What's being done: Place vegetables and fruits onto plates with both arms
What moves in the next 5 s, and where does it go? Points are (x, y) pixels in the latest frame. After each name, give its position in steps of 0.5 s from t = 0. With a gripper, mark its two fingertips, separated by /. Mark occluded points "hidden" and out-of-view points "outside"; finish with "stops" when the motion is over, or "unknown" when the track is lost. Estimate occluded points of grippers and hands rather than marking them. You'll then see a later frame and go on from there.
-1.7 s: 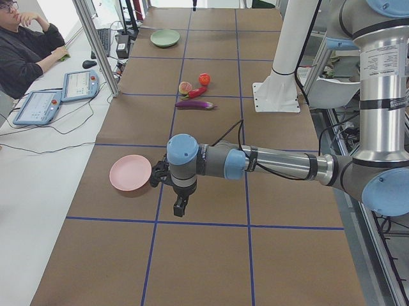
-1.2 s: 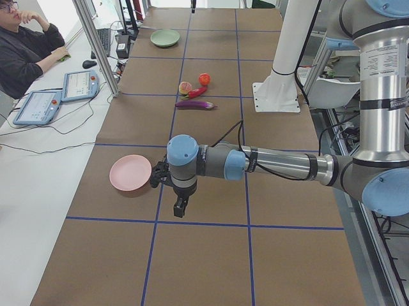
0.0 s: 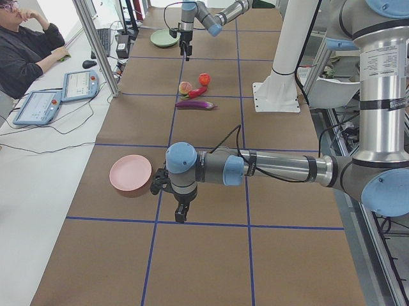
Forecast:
red round fruit: (204, 79) (204, 79) (204, 79) (204, 79) (196, 67) (182, 50) (166, 31) (168, 32) (171, 33) stops
robot's right gripper: (186, 61)/(181, 56) (193, 76)/(189, 68) (200, 81)/(196, 72) (206, 84)/(203, 75) (205, 79)/(202, 72) (184, 51)/(181, 45) (168, 35)/(166, 30) (170, 33)/(169, 27) (170, 33)/(169, 26) (166, 38)/(163, 32) (175, 68)/(172, 62)

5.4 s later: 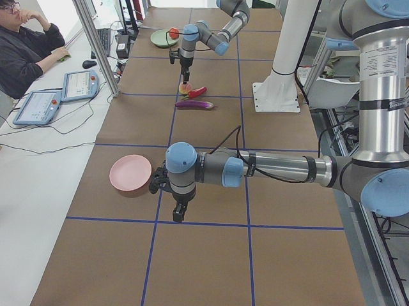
yellow-pink peach: (185, 88) (185, 88) (185, 88) (172, 67) (160, 47) (165, 39) (169, 35) stops
robot's left gripper: (181, 218)/(189, 197) (181, 218)/(189, 197) (181, 218)/(189, 197) (181, 217)/(189, 196) (180, 217)/(189, 195) (180, 216)/(188, 195) (180, 216)/(188, 195) (179, 215)/(188, 194) (170, 203)/(180, 184) (148, 172)/(161, 156) (162, 125)/(167, 110)
robot's right gripper: (183, 84)/(181, 75) (186, 91)/(185, 81) (187, 93)/(186, 84) (173, 75)/(172, 68) (162, 48)/(160, 43) (166, 37)/(163, 32) (170, 36)/(167, 31) (166, 28)/(165, 22) (176, 13)/(176, 8) (195, 8)/(195, 3) (197, 7)/(198, 2)

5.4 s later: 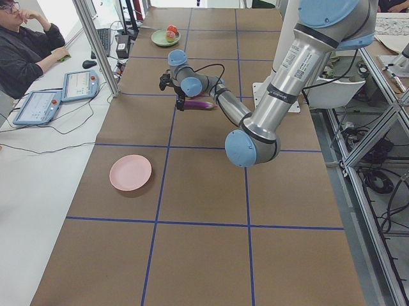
purple eggplant: (195, 105) (195, 105) (195, 106) (187, 108) (173, 111) (159, 117) (146, 143) (133, 168) stops
robot's left gripper: (182, 110)/(186, 98) (194, 105)/(195, 94) (194, 108)/(195, 101) (195, 108)/(195, 103) (185, 107)/(186, 103) (154, 120)/(157, 116) (128, 151)/(133, 147) (125, 168)/(134, 162) (121, 160)/(135, 150) (139, 133)/(147, 122) (170, 110)/(169, 99)

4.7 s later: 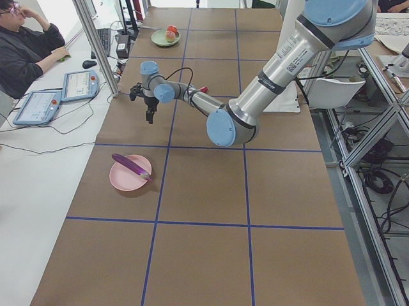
red chili pepper: (196, 93) (196, 93) (197, 94) (192, 97) (171, 111) (151, 125) (133, 143) (124, 162) (123, 172) (123, 178) (123, 178)
robot's left gripper: (150, 124)/(155, 113) (181, 104)/(178, 93) (199, 98)/(194, 89) (199, 99)/(197, 93) (186, 98)/(185, 95) (152, 117)/(154, 114) (125, 148)/(129, 144) (117, 167)/(122, 164) (111, 168)/(123, 161) (110, 162)/(123, 150) (117, 175)/(130, 159)

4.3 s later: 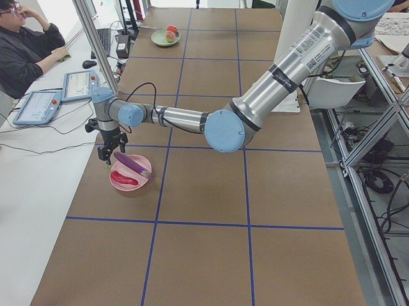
robot's left gripper: (110, 164)/(123, 153) (113, 166)/(125, 151) (129, 197)/(141, 178) (163, 211)/(172, 189) (180, 216)/(187, 193) (180, 217)/(186, 194) (178, 216)/(186, 193) stops

